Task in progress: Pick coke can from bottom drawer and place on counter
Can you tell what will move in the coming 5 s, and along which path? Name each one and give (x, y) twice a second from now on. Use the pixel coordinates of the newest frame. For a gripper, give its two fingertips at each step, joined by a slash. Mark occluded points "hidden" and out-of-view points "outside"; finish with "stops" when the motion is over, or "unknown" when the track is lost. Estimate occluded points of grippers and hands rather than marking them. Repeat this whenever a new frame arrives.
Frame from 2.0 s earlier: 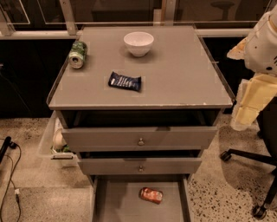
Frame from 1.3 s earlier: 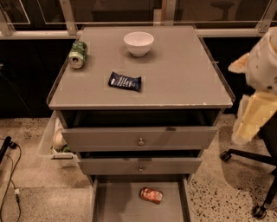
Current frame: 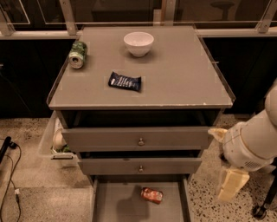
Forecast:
robot gripper: (208, 131)/(221, 201) (197, 148)/(204, 209) (193, 155)/(198, 212) (191, 159)/(192, 213) (187, 165)/(184, 215) (184, 168)/(182, 217) (174, 177)/(175, 220) (169, 180)/(171, 220) (168, 184)/(170, 220) (166, 186)/(167, 220) (165, 185)/(163, 220)

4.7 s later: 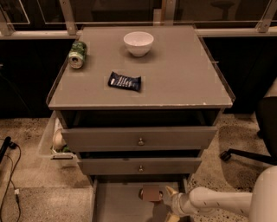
red coke can: (151, 195) (151, 195) (151, 195) (151, 195) (151, 195) (151, 195) (150, 196) (150, 196) (151, 197) (154, 196) (163, 193)
robot gripper: (166, 186)/(166, 220) (165, 184)/(161, 220) (163, 183)/(157, 219) (161, 182)/(154, 216) (160, 181)/(151, 215) (157, 188)/(150, 207) (156, 190)/(150, 204) (156, 190)/(151, 204) (157, 191)/(151, 205) (159, 190)/(155, 206) (167, 186)/(163, 202)

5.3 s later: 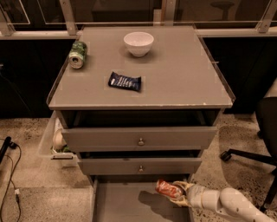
red coke can: (169, 189) (171, 185) (173, 180) (177, 175) (184, 169) (184, 165) (184, 151) (185, 122) (187, 85) (187, 80) (186, 68)
robot gripper: (173, 183)/(170, 199) (175, 177)/(172, 195) (177, 172)/(175, 191) (180, 166)/(179, 186) (187, 159)/(187, 181) (187, 155)/(187, 178) (186, 140)/(187, 163) (188, 111)/(190, 135) (190, 74)/(192, 98) (191, 68)/(191, 93) (190, 57)/(188, 82)

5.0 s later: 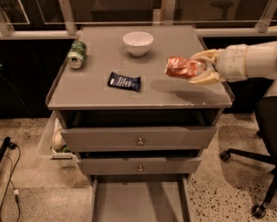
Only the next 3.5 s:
red coke can: (186, 68) (185, 60) (180, 59) (177, 65) (175, 68) (176, 67) (176, 67) (174, 68)
robot gripper: (190, 57)/(188, 82) (190, 52)/(185, 72) (187, 52)/(181, 70) (183, 56)/(178, 74) (182, 59)/(177, 77) (182, 59)/(177, 76) (183, 59)/(177, 76) (186, 54)/(180, 86)

